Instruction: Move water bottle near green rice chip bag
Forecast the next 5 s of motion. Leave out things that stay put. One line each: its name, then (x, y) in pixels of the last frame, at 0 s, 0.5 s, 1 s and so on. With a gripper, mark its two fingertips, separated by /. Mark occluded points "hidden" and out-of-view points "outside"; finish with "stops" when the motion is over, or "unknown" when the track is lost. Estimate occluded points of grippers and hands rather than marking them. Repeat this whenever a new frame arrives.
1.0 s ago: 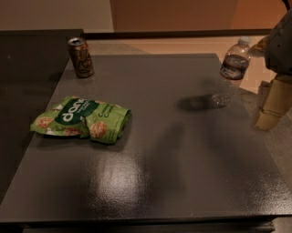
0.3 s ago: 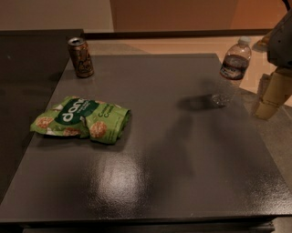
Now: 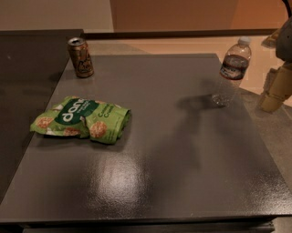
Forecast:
clear plastic water bottle: (231, 73) (231, 73) (231, 73) (231, 73) (231, 73) (231, 73) (230, 73) (227, 73) (220, 71) (202, 80) (185, 88)
robot gripper: (264, 111)/(262, 45) (267, 102)/(271, 40) (263, 96)/(274, 41) (254, 92)/(264, 43) (245, 88)/(253, 45) (234, 84)/(242, 48) (227, 78)/(234, 55) (223, 71)/(227, 60) (217, 70)/(220, 58) (198, 78)/(202, 65) (182, 86)/(186, 72)

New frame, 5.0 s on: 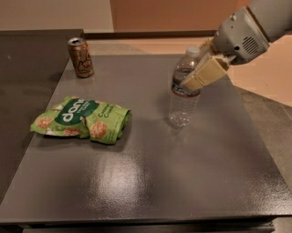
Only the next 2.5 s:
clear plastic water bottle: (185, 88) (170, 94) (154, 101) (148, 102) (142, 102) (141, 103)
robot gripper: (182, 86)/(186, 72) (165, 94)/(170, 80) (149, 102)/(154, 86) (142, 103)/(147, 88) (136, 105)/(141, 89) (135, 107)/(140, 87)

